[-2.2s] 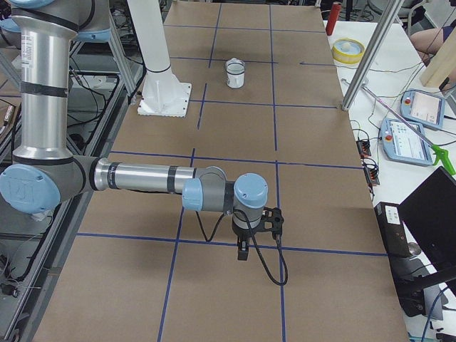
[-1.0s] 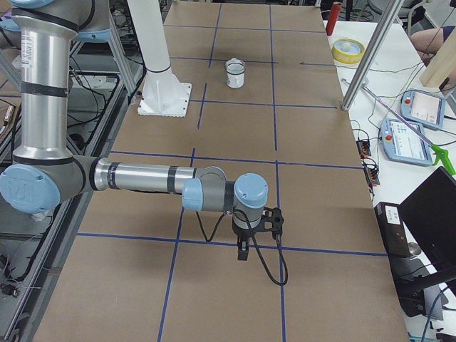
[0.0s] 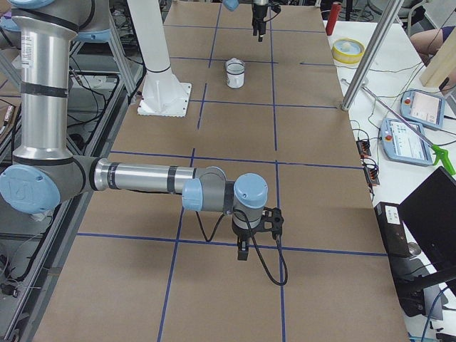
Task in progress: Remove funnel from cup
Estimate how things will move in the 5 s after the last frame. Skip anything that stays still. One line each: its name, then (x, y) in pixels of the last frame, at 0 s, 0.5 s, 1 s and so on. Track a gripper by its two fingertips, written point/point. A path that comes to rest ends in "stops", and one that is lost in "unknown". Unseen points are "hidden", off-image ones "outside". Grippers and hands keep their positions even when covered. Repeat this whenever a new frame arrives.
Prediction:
clear funnel: (235, 69) (235, 69) (235, 69) (235, 69) (235, 69) (235, 69) (234, 68) (232, 63) (239, 54) (251, 52) (266, 56)
right gripper: (260, 41)/(255, 36) (245, 57)/(240, 49) (242, 63)/(238, 55) (241, 68)/(237, 61) (240, 73)/(237, 66) (239, 74)/(237, 69) (238, 73)/(237, 70) (237, 68)/(236, 66) (246, 57)/(245, 55) (259, 54)/(258, 52) (274, 56)/(273, 54)

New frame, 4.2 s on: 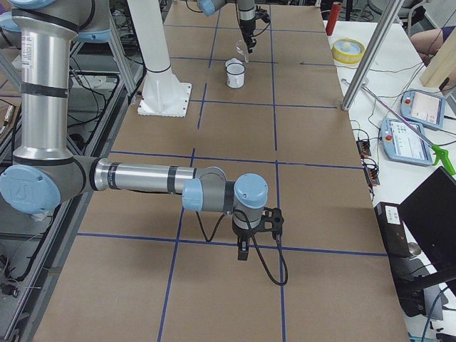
clear funnel: (242, 50) (257, 54) (272, 58) (287, 62) (288, 65) (289, 69) (289, 71) stops
right gripper: (250, 53)/(249, 51) (265, 55)/(264, 53) (280, 57)/(279, 55) (295, 59)/(294, 57) (296, 61)/(294, 59) (295, 64)/(294, 62) (292, 62)/(287, 61) (286, 58)/(278, 58) (277, 52)/(267, 50) (267, 51)/(257, 47) (256, 54)/(248, 49)

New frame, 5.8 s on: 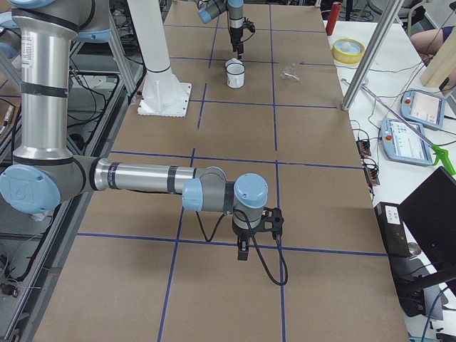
right gripper: (239, 59)/(234, 52) (237, 61)/(233, 55) (236, 63)/(232, 58) (235, 62)/(233, 59) (235, 62)/(233, 59) (235, 61)/(234, 58) (236, 61)/(234, 58) (234, 63)/(233, 60) stops

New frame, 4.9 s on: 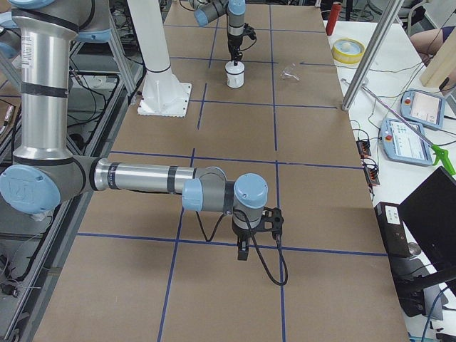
right gripper: (236, 65)/(234, 62) (236, 65)/(234, 62) (237, 67)/(233, 60) (246, 59)/(241, 50) (262, 39)/(256, 31) (277, 14)/(272, 5) outside outside outside outside outside

